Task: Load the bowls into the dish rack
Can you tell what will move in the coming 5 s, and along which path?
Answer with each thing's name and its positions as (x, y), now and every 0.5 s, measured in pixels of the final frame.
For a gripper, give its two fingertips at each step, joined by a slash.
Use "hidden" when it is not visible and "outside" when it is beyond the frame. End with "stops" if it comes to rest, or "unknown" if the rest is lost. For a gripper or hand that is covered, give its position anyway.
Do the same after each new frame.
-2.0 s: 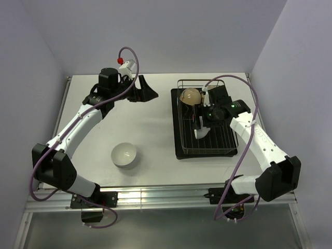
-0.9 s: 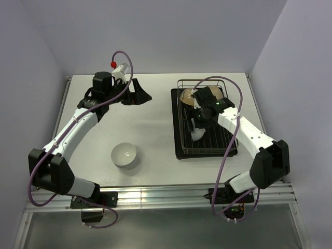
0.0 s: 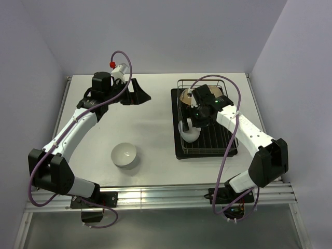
white bowl: (124, 155) (124, 155) (124, 155) (124, 155) (124, 155) (125, 154) (125, 154) (128, 143) (138, 121) (168, 109) (176, 106)
robot's left gripper: (138, 98)/(150, 98) (134, 103)/(146, 104) (117, 130)/(125, 141) (116, 154)/(115, 170) (123, 158)/(120, 170) (125, 160)/(122, 170) (124, 165)/(123, 168) (125, 162)/(124, 163) (139, 136)/(139, 136) (174, 122)/(174, 123) (184, 120)/(184, 120)
robot's right gripper: (184, 131)/(201, 127) (184, 128)/(201, 124) (194, 116)/(211, 114) (193, 117)/(210, 115) (192, 117)/(209, 115) (192, 118)/(208, 117) (193, 118)/(209, 117) (191, 117)/(207, 115) (195, 105)/(210, 106) (193, 96)/(205, 99) (189, 98)/(200, 101)

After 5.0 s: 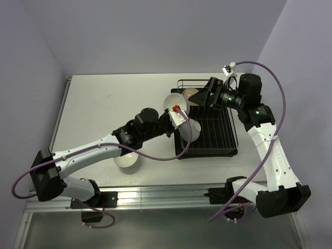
white bowl: (176, 106) (181, 105) (182, 105) (183, 106) (193, 105) (212, 113) (216, 120) (213, 126) (213, 128) (211, 129) (210, 129)
robot's left gripper: (184, 119)/(184, 120) (189, 118)/(189, 118) (190, 118)/(190, 119) (189, 115)/(192, 121) (187, 109)/(195, 126) (180, 101)/(192, 118) (162, 92)/(176, 103) (157, 94)/(172, 104) (155, 94)/(170, 104) stops
robot's right gripper: (189, 98)/(200, 101) (183, 105)/(193, 107) (183, 107)/(190, 108) (184, 107)/(191, 109) (193, 105)/(201, 108) (210, 112)/(221, 115) (212, 119)/(225, 121) (205, 127)/(219, 126) (205, 128)/(219, 127) (203, 129)/(217, 128) (202, 128)/(216, 127)

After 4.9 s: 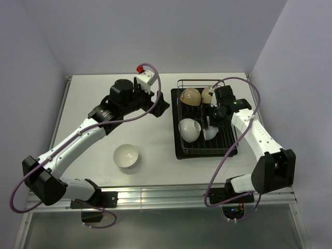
white bowl: (126, 156) (126, 156) (126, 156) (126, 156) (126, 156) (126, 156) (123, 159) (131, 134) (156, 110) (173, 106) (176, 106)
robot's left gripper: (154, 95)/(169, 105) (153, 96)/(168, 106) (149, 101)/(163, 112) (125, 119)/(136, 130) (119, 140)/(126, 151) (115, 150)/(120, 159) (120, 154)/(121, 155) (129, 132)/(129, 132) (157, 103)/(157, 103) (169, 104)/(170, 104) (172, 103)/(173, 103)
robot's right gripper: (202, 128)/(216, 127) (196, 128)/(213, 127) (195, 125)/(212, 123) (196, 112)/(213, 109) (195, 109)/(212, 106) (195, 108)/(211, 105) (194, 108)/(210, 106) (202, 101)/(215, 102) (200, 99)/(209, 100) (193, 106)/(201, 107) (185, 109)/(193, 111)

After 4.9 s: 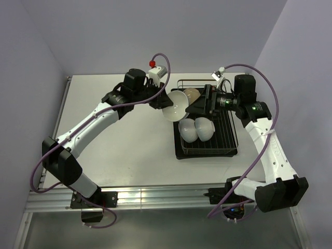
white bowl: (176, 106) (178, 105) (179, 105) (182, 104) (194, 104) (212, 109) (221, 115) (223, 121) (224, 125) stops
robot's left gripper: (172, 103)/(173, 103) (176, 103)/(177, 103) (176, 103)/(177, 103) (175, 103)/(181, 106) (168, 105)/(179, 110) (157, 100)/(168, 105) (154, 101)/(165, 105) stops
robot's right gripper: (186, 109)/(194, 110) (183, 107)/(190, 109) (182, 106)/(187, 109) (182, 106)/(188, 109) (194, 107)/(201, 109) (209, 113)/(222, 112) (215, 117)/(230, 116) (215, 124)/(231, 121) (215, 126)/(230, 123) stops

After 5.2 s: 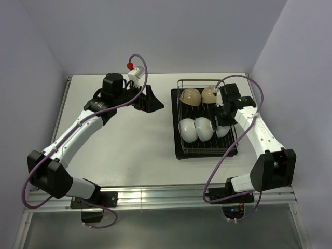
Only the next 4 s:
robot's left gripper: (152, 101)/(164, 106) (152, 101)/(163, 106) (152, 102)/(163, 106) (152, 102)/(163, 106) (152, 102)/(163, 106) (152, 102)/(163, 106) (151, 103)/(162, 107) (118, 89)/(131, 87) (98, 104)/(113, 101)
robot's right gripper: (214, 128)/(228, 125) (213, 129)/(230, 124) (213, 129)/(230, 124) (210, 129)/(227, 125) (213, 128)/(230, 124) (212, 125)/(229, 121) (206, 122)/(223, 118) (197, 100)/(212, 96) (202, 95)/(218, 93)

